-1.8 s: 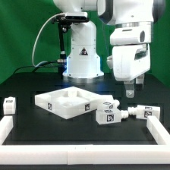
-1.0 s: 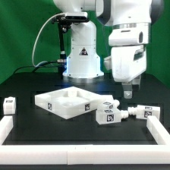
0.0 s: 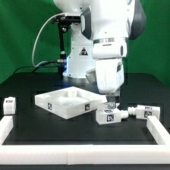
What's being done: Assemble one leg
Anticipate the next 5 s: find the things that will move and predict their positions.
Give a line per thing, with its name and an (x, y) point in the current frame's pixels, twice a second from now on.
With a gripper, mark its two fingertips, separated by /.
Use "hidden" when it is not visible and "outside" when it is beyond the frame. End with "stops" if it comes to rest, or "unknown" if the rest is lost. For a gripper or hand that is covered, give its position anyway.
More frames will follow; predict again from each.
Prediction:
white table leg with threaded end: (111, 116) (112, 117) (113, 117) (113, 117) (113, 117) (114, 111) (125, 94) (130, 88) (134, 93) (136, 99) (137, 101)
gripper: (112, 108)/(116, 103) (111, 115)/(115, 109) (112, 113)/(115, 108) (113, 114)/(117, 108) (111, 120)/(115, 114) (112, 118)/(114, 115) (127, 93)/(129, 91) (128, 90)/(130, 88) (135, 93)/(138, 91) (137, 104)/(139, 101) (134, 100)/(138, 95)

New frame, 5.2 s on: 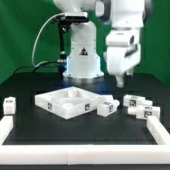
white square tabletop: (70, 102) (70, 102) (70, 102) (70, 102) (70, 102) (70, 102) (70, 102) (67, 101) (72, 93) (89, 87) (104, 98)
gripper: (123, 86)/(129, 81) (98, 74)/(104, 70) (88, 78)/(97, 73) (51, 89)/(66, 83) (49, 95)/(64, 90) (44, 109)/(59, 104) (41, 111)/(54, 106) (47, 109)/(49, 108) (46, 98)/(47, 98) (65, 88)/(67, 88) (69, 98)/(71, 98)

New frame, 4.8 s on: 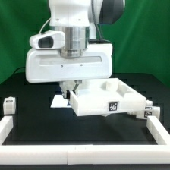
white square tabletop: (102, 95) (106, 102) (111, 110) (117, 120) (121, 130) (122, 131) stops
gripper: (69, 98)/(70, 98) (69, 99)/(71, 99) (77, 114)/(79, 114) (79, 118)/(81, 117) (86, 133)/(88, 133) (86, 134)/(87, 134) (74, 127)/(100, 126) (77, 109)/(103, 108) (82, 104)/(106, 105) (91, 96)/(112, 99) (94, 91)/(112, 94)

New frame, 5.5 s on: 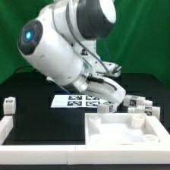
white table leg with threaded end: (108, 108) (108, 108) (108, 108) (108, 106) (109, 97) (109, 88) (116, 85) (121, 89) (140, 92) (155, 96) (155, 100)
gripper: (93, 95)/(111, 100) (94, 99)/(111, 104) (96, 101)/(112, 106) (98, 103)/(112, 108) (103, 94)/(111, 96) (104, 85)/(113, 86) (103, 80)/(114, 80) (113, 79)/(125, 78) (137, 83)/(151, 82) (143, 85)/(157, 83) (149, 90)/(163, 89)

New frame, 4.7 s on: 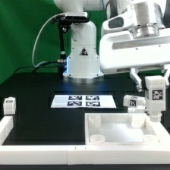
white table leg with threaded end: (156, 98) (155, 101) (152, 109) (153, 112) (154, 116) (153, 120) (152, 123) stops
gripper: (144, 88)/(158, 87) (147, 92)/(161, 90) (143, 100)/(156, 99) (145, 104)/(158, 104) (147, 108)/(160, 107) (145, 110)/(158, 109) (144, 114)/(156, 113) (143, 114)/(158, 114) (139, 112)/(168, 109) (136, 116)/(166, 112) (141, 115)/(162, 114)

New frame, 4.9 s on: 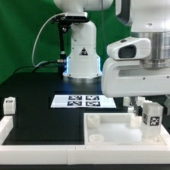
gripper: (141, 115)/(161, 114) (146, 114)/(160, 116) (146, 114)/(155, 118) (144, 113)/(157, 119) (141, 114)/outside (135, 120)/(165, 116) (143, 118)/(158, 118) (144, 118)/(158, 120) (150, 117)/(158, 121) (147, 114)/(163, 121) (140, 115)/outside

